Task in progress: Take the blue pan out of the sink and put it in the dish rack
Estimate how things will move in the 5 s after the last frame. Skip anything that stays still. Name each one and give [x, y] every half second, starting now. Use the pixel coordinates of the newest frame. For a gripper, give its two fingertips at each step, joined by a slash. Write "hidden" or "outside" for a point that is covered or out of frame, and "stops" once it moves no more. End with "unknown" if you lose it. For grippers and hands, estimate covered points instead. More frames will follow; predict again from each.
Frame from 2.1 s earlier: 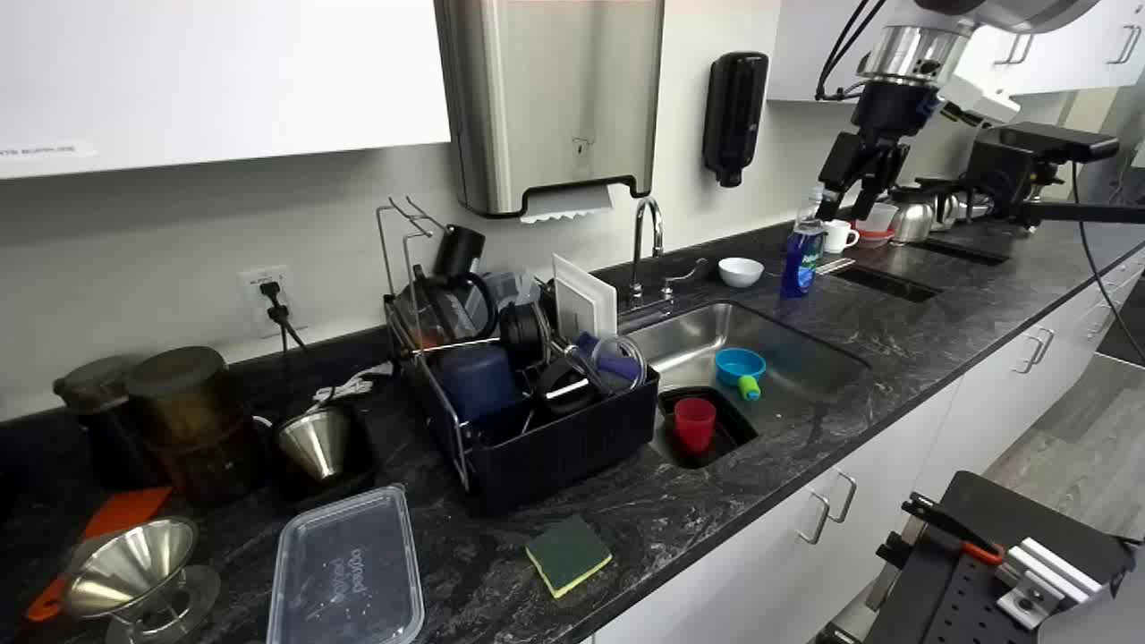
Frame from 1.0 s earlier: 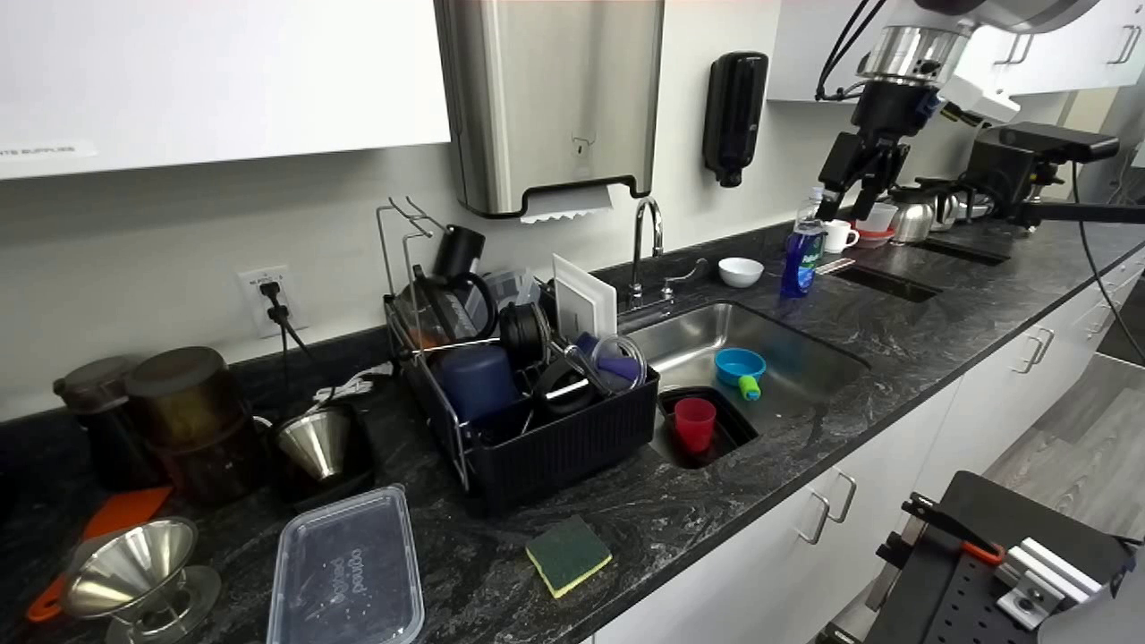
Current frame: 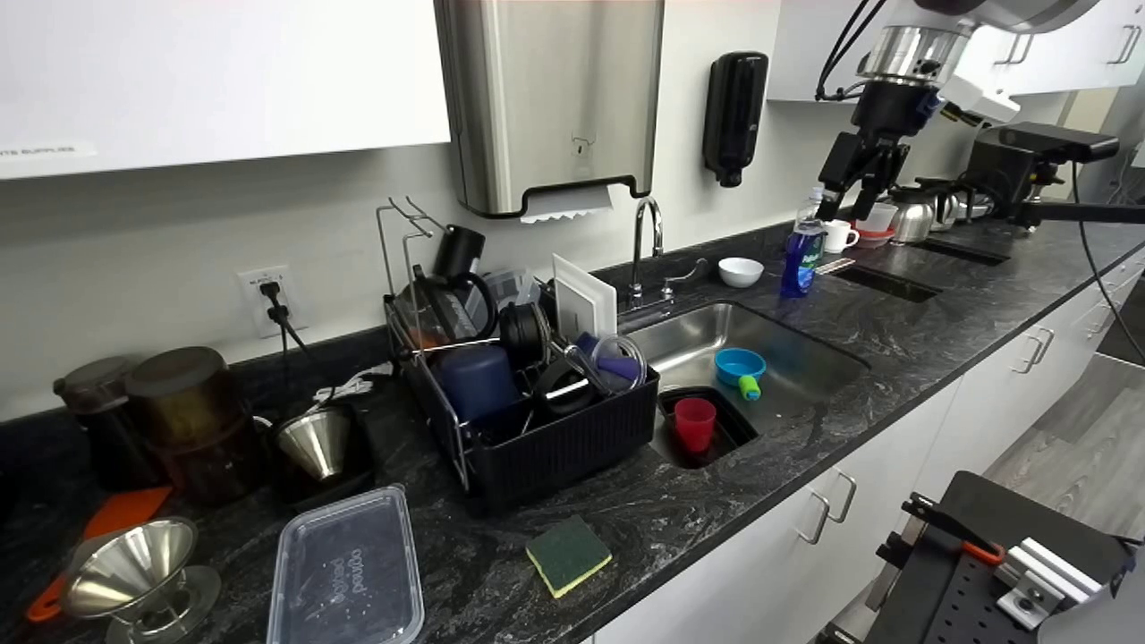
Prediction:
gripper: [856, 217]/[826, 219] [856, 217]/[826, 219] [858, 211]/[827, 212] [849, 206]/[809, 206] [842, 245]/[795, 250] [875, 284]/[827, 293] [866, 304]/[818, 313] [862, 306]/[815, 315] [861, 305]/[813, 314] [830, 318]/[785, 325] [803, 346]/[763, 352]

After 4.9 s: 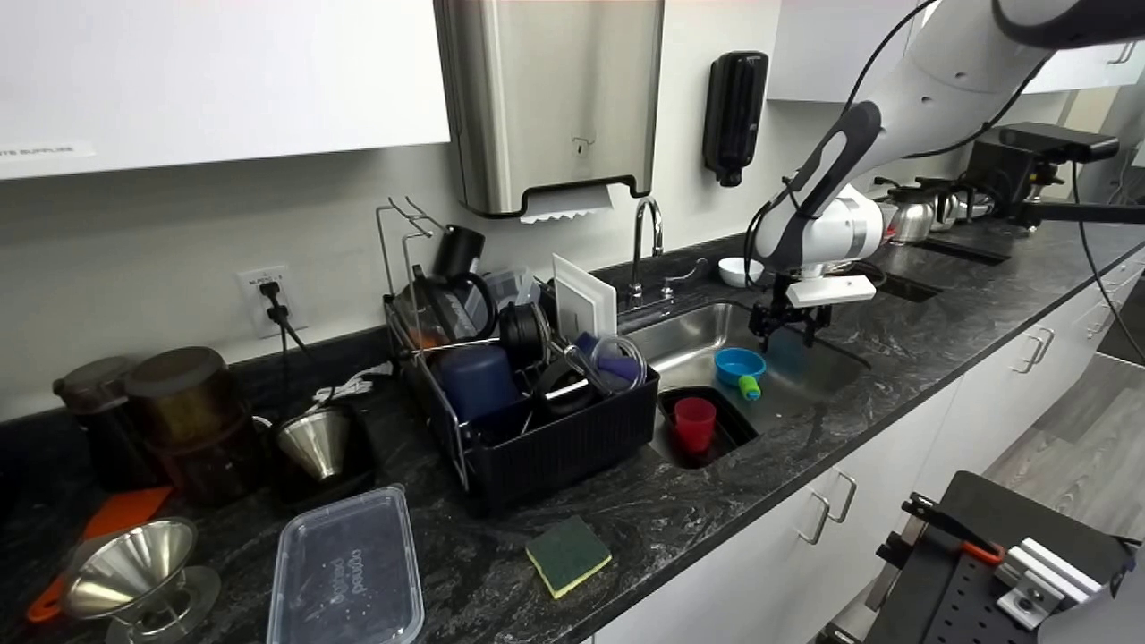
gripper: [806, 344]/[765, 351] [783, 359]/[744, 363] [778, 375]/[738, 377] [775, 378]/[735, 379] [776, 383]/[736, 384] [771, 391]/[733, 392] [757, 392]/[737, 393] [754, 391]/[741, 392] [752, 380]/[739, 381] [756, 373]/[744, 375] [764, 369]/[753, 373]

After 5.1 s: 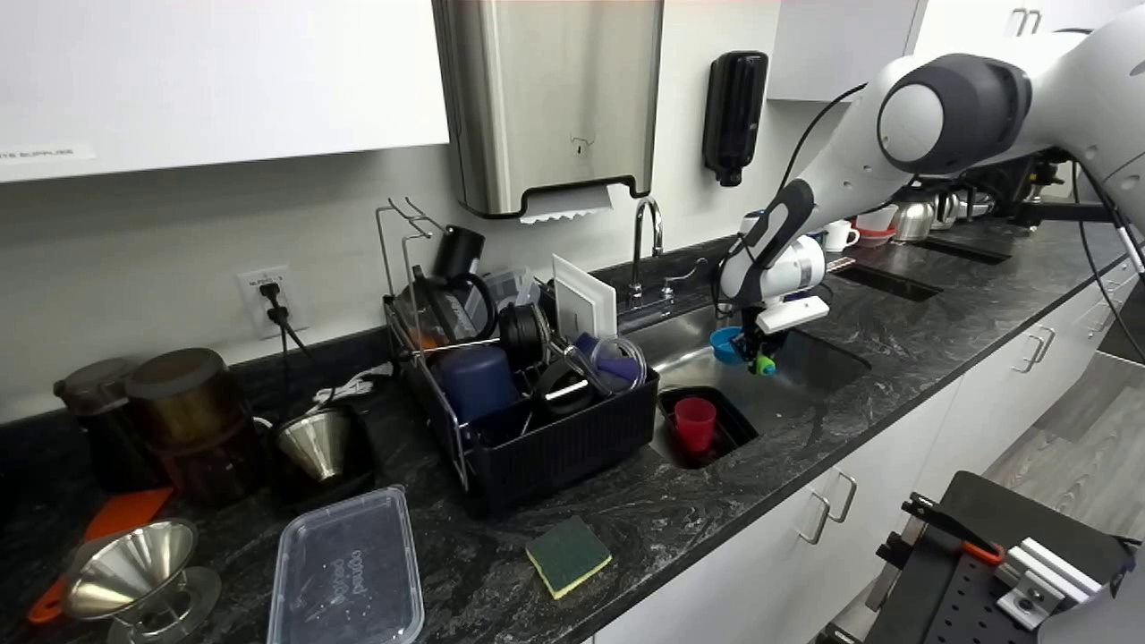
blue pan with green handle: [739, 349] [737, 338] [739, 329] [732, 326] [728, 328] [732, 333] [732, 333] [727, 312] [721, 271] [721, 244] [717, 243]
gripper: [765, 368]/[754, 372] [766, 354]/[757, 359] [771, 344]/[764, 350] [765, 336]/[762, 343] [756, 341]/[756, 347] [767, 343]/[767, 349] [766, 343]/[766, 349] [764, 334]/[764, 340] [752, 280]/[754, 286] [759, 261]/[764, 265] [760, 265]/[767, 266]

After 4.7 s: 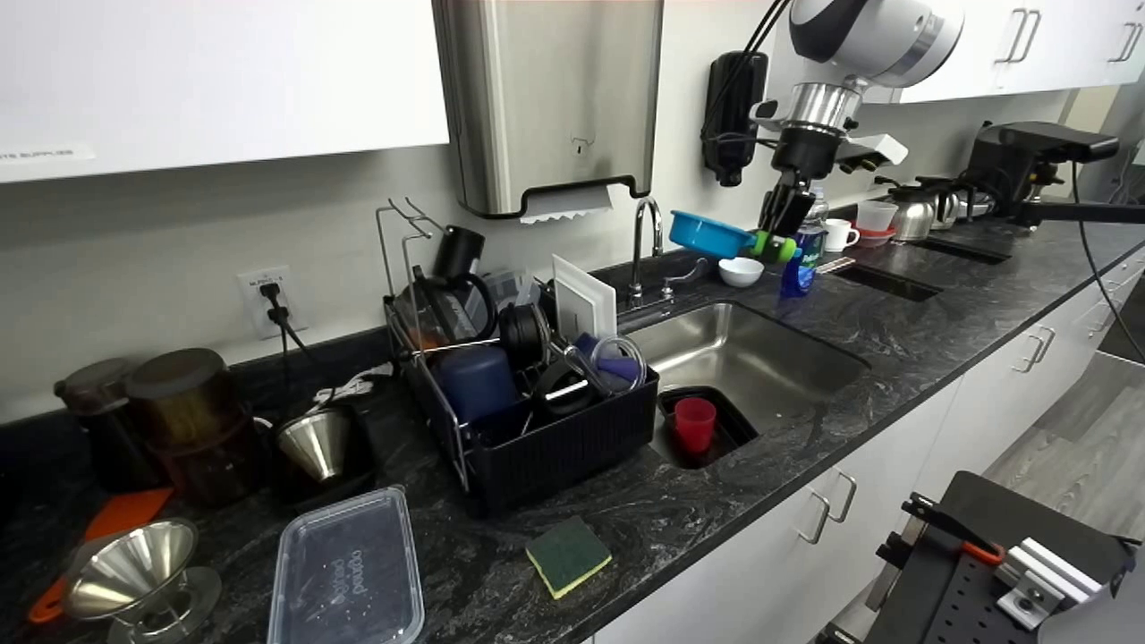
blue pan with green handle: [723, 238] [712, 247] [698, 258] [660, 265] [642, 252] [639, 247] [639, 247] [624, 256] [591, 266] [581, 256] [585, 252]
gripper: [762, 259]/[768, 262] [756, 273]/[764, 273] [749, 282]/[756, 278] [707, 297]/[708, 290] [684, 282]/[681, 272] [686, 276]/[683, 265] [686, 276]/[683, 265] [682, 280]/[678, 269] [626, 315]/[621, 297] [616, 298]/[610, 278] [613, 293]/[607, 273]

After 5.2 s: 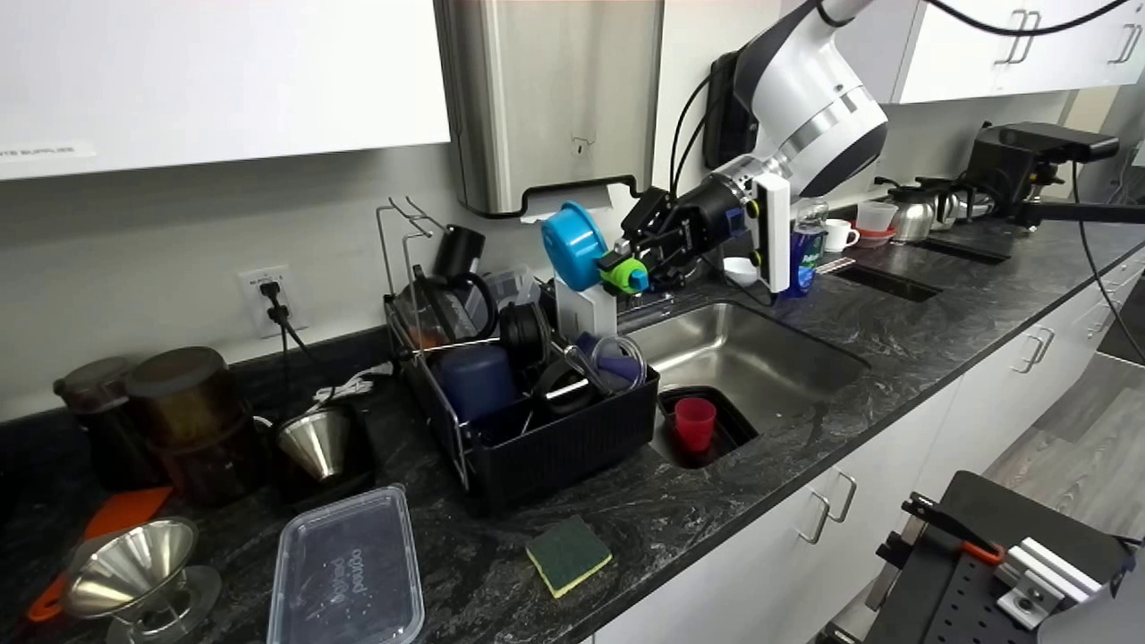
blue pan with green handle: [587, 252] [583, 269] [576, 284] [569, 293] [568, 306] stops
gripper: [610, 295]/[604, 275] [601, 304]/[594, 284] [592, 314]/[583, 294] [583, 318]/[573, 298] [591, 331]/[570, 286] [598, 335]/[571, 276] [609, 328]/[581, 268] [645, 320]/[613, 259] [677, 292]/[644, 243] [712, 296]/[681, 270] [747, 298]/[724, 286]

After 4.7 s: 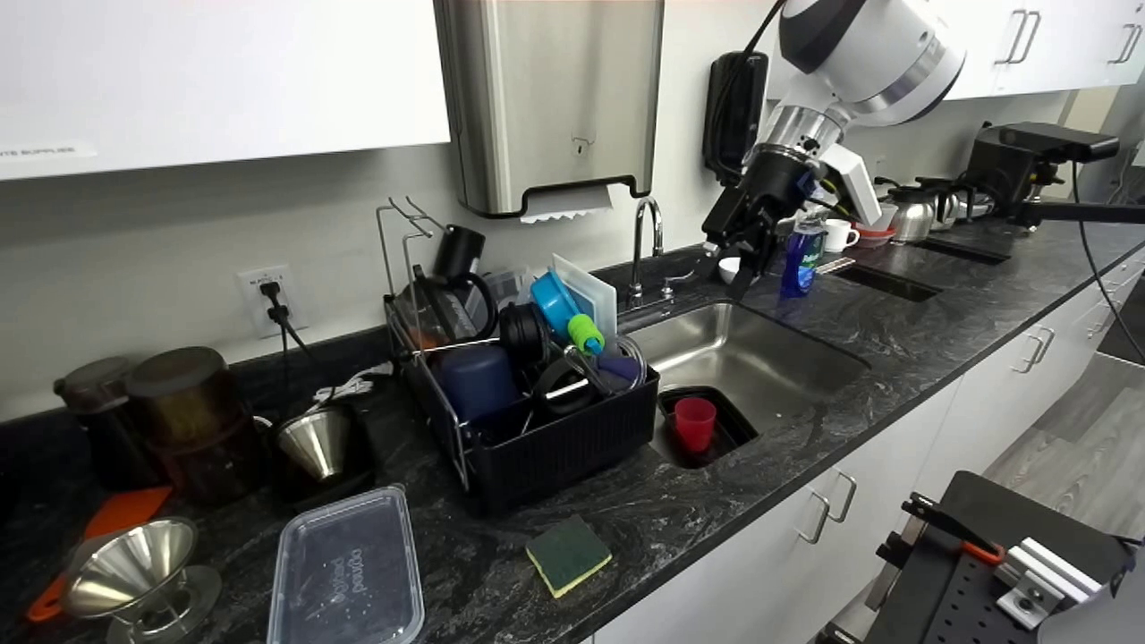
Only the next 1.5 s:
gripper: [732, 298]/[705, 280] [754, 297]/[735, 291] [757, 310]/[742, 313] [758, 318]/[737, 323]

